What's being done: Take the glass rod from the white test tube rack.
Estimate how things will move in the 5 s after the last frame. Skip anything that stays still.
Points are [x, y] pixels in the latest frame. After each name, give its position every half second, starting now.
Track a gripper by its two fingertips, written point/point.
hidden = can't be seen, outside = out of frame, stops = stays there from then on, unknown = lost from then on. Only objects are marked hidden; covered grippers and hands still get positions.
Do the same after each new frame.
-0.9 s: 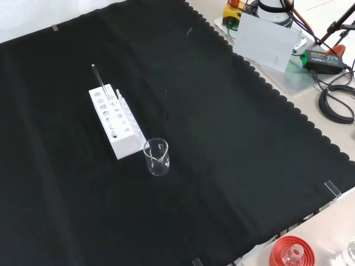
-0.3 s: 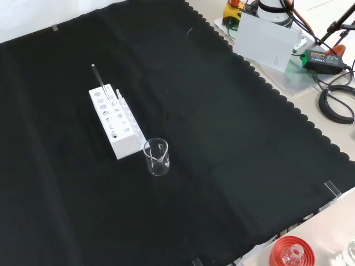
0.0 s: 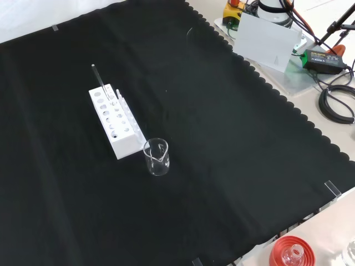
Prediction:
white two-finger robot gripper: outside outside outside outside [92, 3]/[132, 8] [82, 23]/[122, 23] [76, 38]/[115, 37] [77, 52]/[114, 47] [77, 62]/[113, 55] [78, 72]/[114, 64] [79, 79]/[114, 70]

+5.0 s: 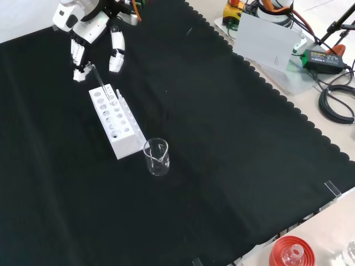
clear glass rod: [106, 94] [106, 94] [106, 94] [105, 94] [105, 93] [105, 89] [107, 81] [108, 72] [108, 66] [109, 65] [114, 63]
white two-finger robot gripper: [79, 79]/[114, 70] [85, 82]/[110, 74] [86, 83]/[104, 76] [88, 82]/[100, 76] [89, 78]/[97, 74] [91, 73]/[100, 70] [98, 62]/[106, 60] [102, 52]/[111, 51] [103, 45]/[112, 45] [106, 42]/[115, 42] [111, 39]/[121, 40]

